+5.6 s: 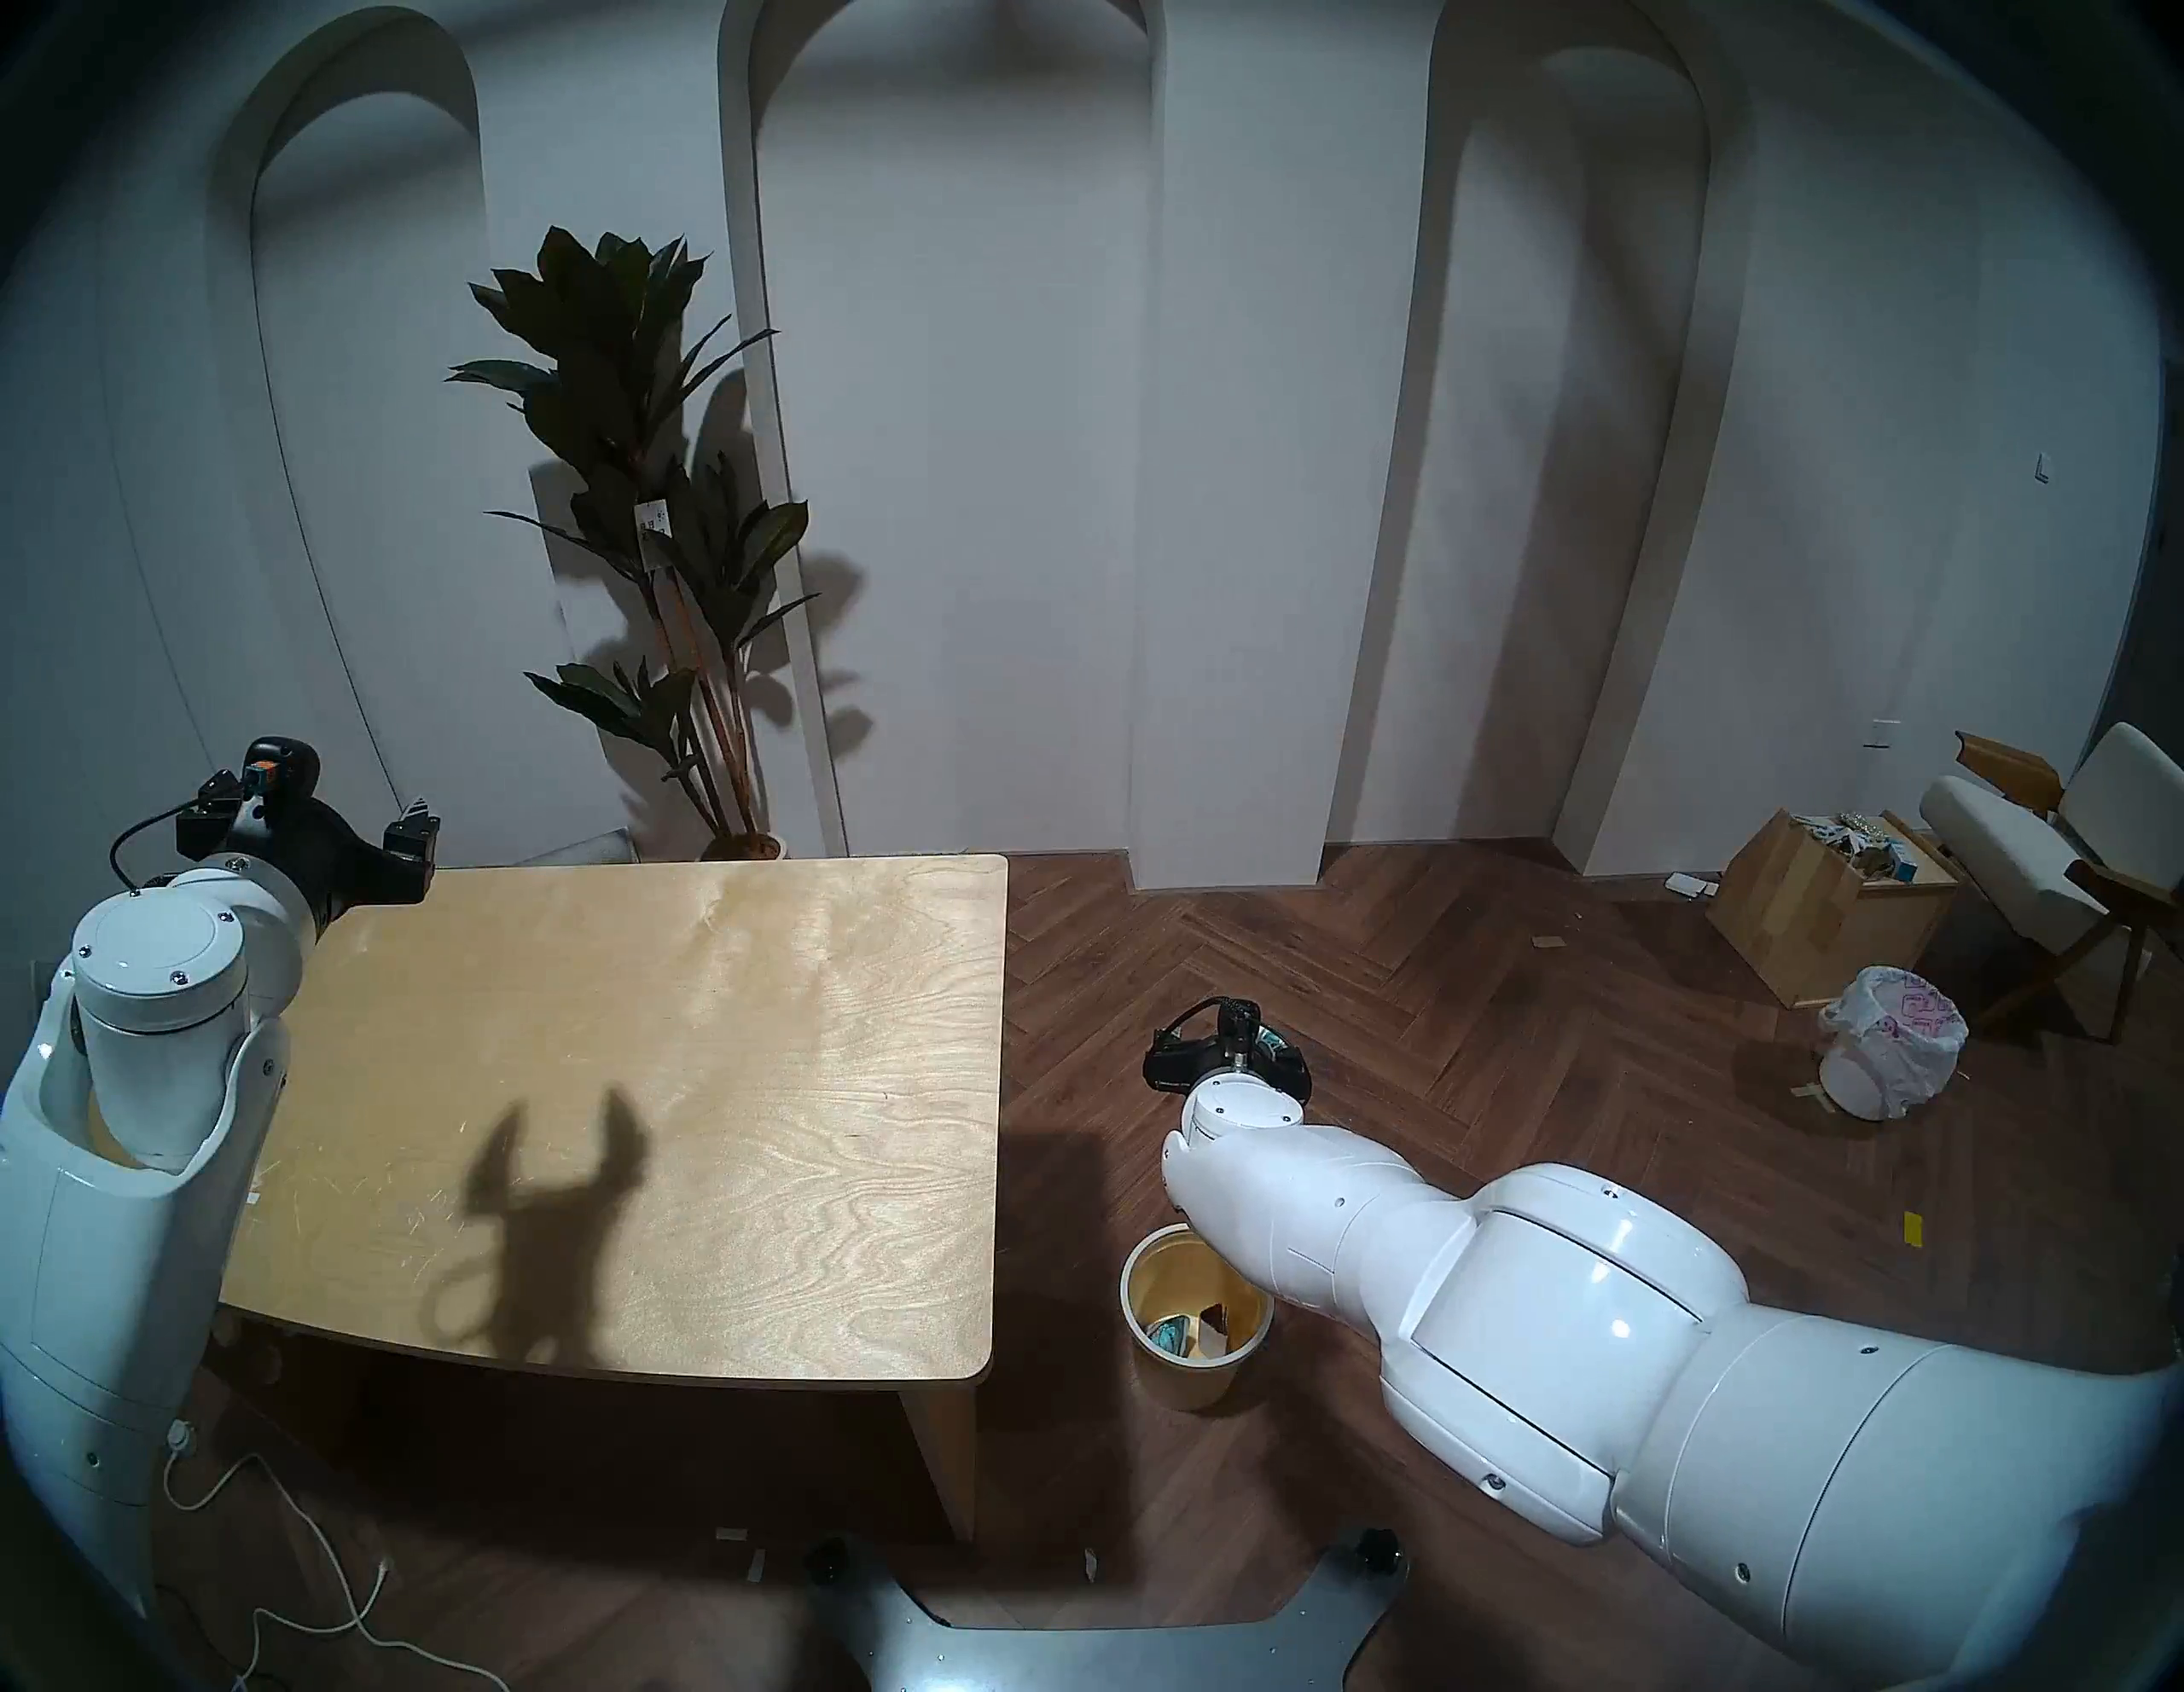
robot's left gripper: (278, 780)/(398, 806) (278, 780)/(398, 806) (278, 780)/(398, 806) (279, 780)/(398, 806) (279, 780)/(398, 806) (279, 780)/(399, 807) (289, 779)/(409, 807) (343, 761)/(464, 793) (395, 754)/(517, 788) (449, 760)/(569, 796) (513, 786)/(628, 824)
robot's right gripper: (1243, 1042)/(1167, 1033) (1237, 1077)/(1161, 1069) (1233, 1064)/(1157, 1057) (1231, 1078)/(1154, 1070) (1238, 1069)/(1162, 1055) (1241, 961)/(1164, 952) (1376, 906)/(1298, 895) (1415, 909)/(1336, 898) (1401, 888)/(1323, 878) (1361, 869)/(1283, 860) (1300, 858)/(1222, 850)

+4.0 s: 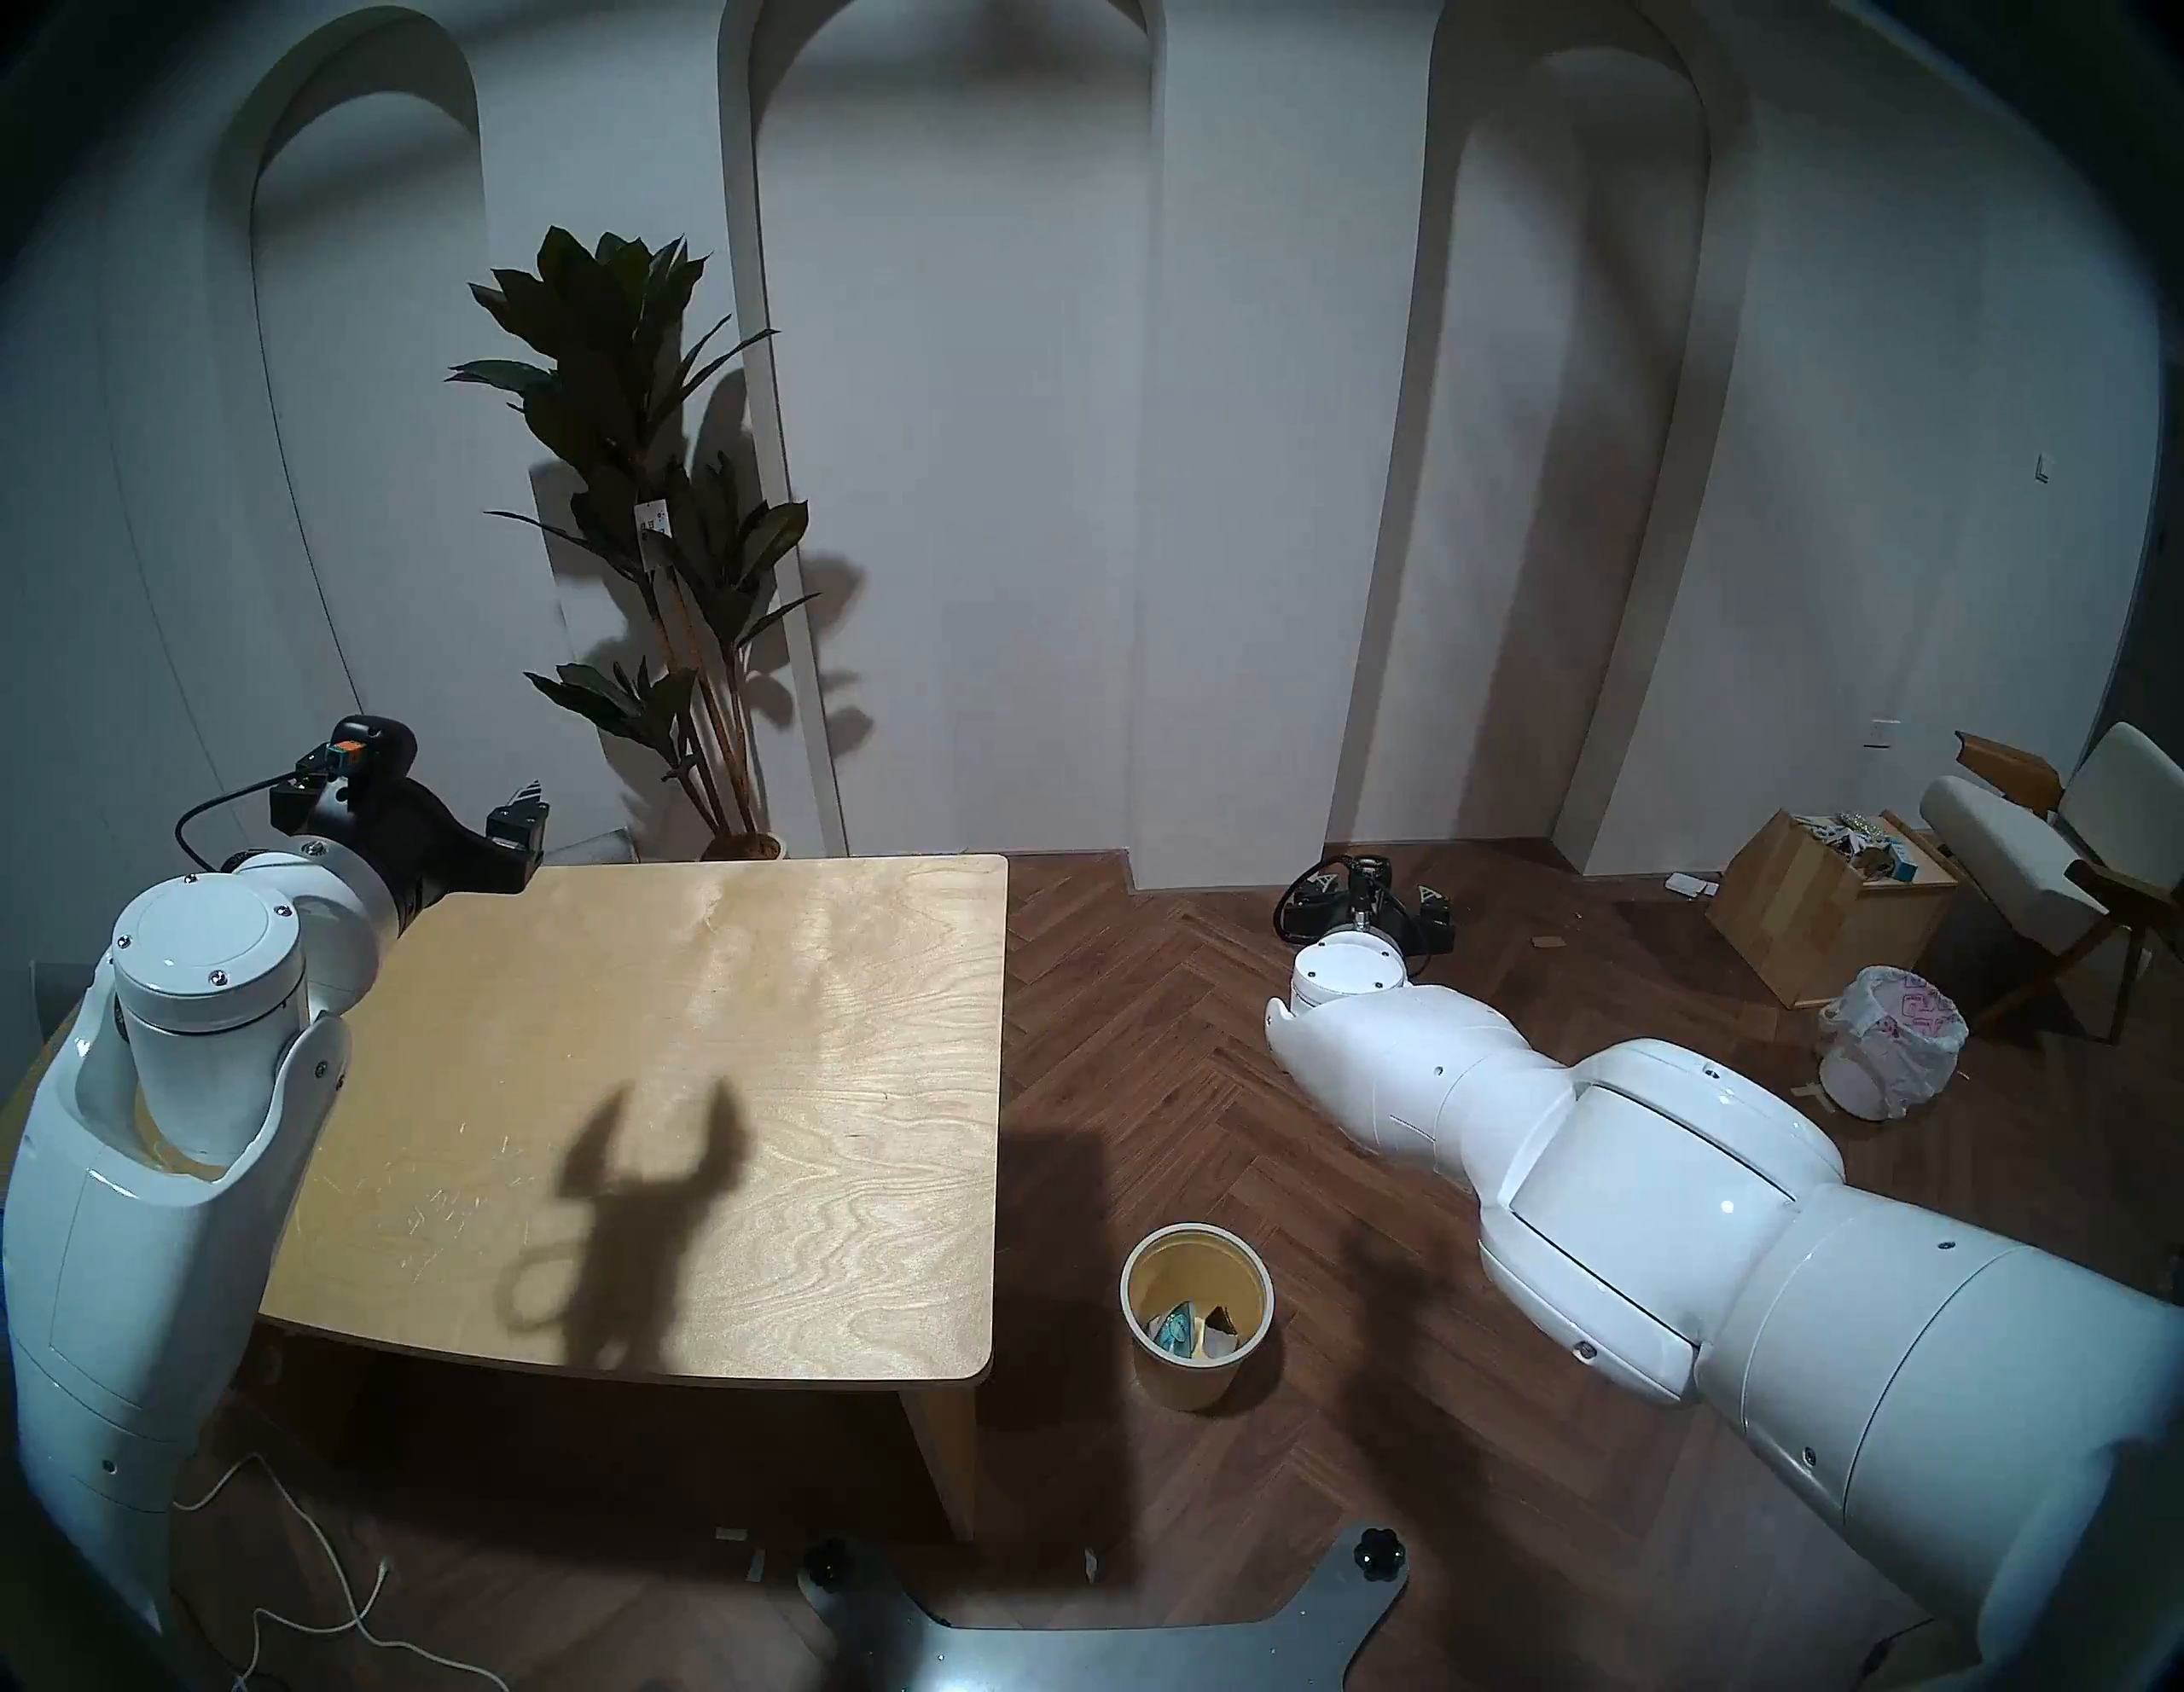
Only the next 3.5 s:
robot's left gripper: (395, 754)/(517, 788) (449, 760)/(569, 796) (513, 786)/(628, 824) (556, 799)/(669, 838) (559, 792)/(673, 830) (547, 791)/(660, 827) (539, 797)/(652, 832) (536, 810)/(648, 843)
robot's right gripper: (1401, 888)/(1323, 878) (1361, 869)/(1283, 860) (1300, 858)/(1222, 850) (1247, 837)/(1168, 831) (1226, 826)/(1147, 820) (1234, 824)/(1155, 817) (1255, 827)/(1177, 821) (1272, 829)/(1194, 822)

